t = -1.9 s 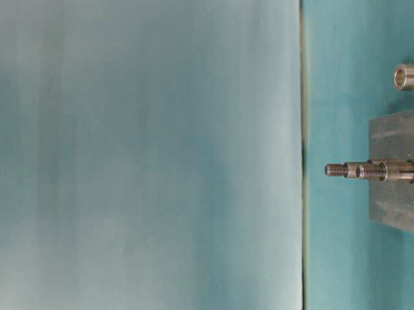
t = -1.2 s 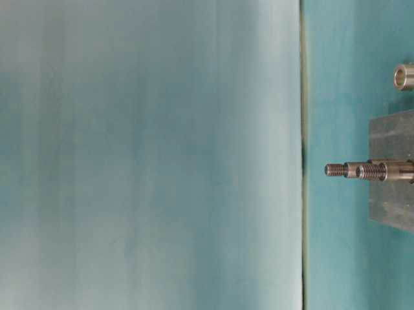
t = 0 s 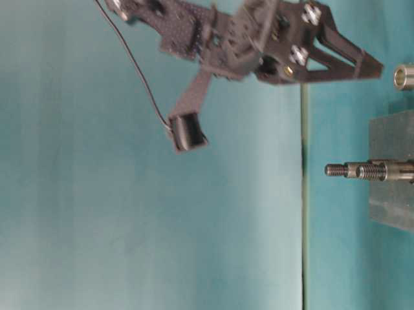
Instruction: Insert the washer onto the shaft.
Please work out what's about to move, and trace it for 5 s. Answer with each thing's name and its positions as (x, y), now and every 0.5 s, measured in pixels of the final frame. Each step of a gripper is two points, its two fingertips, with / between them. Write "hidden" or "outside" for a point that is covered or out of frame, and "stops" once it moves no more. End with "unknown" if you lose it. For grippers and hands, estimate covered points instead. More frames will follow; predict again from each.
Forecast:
metal sleeve washer: (405, 77) (405, 77) (405, 77) (382, 82) (326, 113) (306, 146) (314, 168) (322, 168) (322, 167) (332, 168) (364, 170)
robot's right gripper: (379, 77)/(350, 80) (410, 84)/(376, 86) outside/(390, 86) (402, 89)/(388, 90) (326, 120)/(317, 119) (294, 168)/(286, 164) (320, 181)/(311, 176) (327, 179)/(317, 175) (326, 175)/(316, 170) (327, 177)/(314, 171) (309, 191)/(292, 181)

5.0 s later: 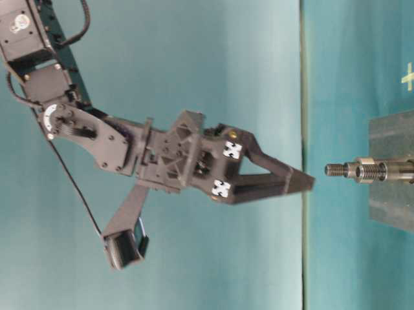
metal sleeve washer: hidden hidden hidden hidden hidden hidden (334, 113) (337, 141) (345, 164) (352, 167) (374, 169)
robot's right gripper: (309, 191)/(293, 181) (293, 123)/(279, 123) (397, 57)/(366, 68) outside/(413, 70) outside outside (382, 81)/(370, 83) (332, 156)/(323, 154) (346, 186)/(336, 183) (359, 183)/(347, 180) (364, 186)/(352, 183)

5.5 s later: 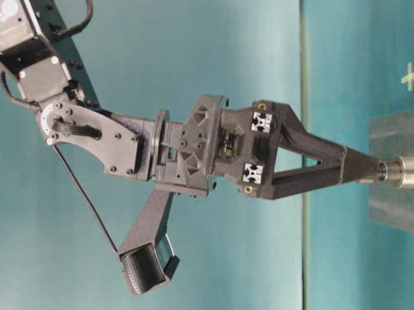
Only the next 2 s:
robot's right gripper: (375, 178)/(347, 174) (288, 173)/(276, 169) (238, 134)/(237, 135) (230, 93)/(230, 93) (229, 59)/(229, 60)

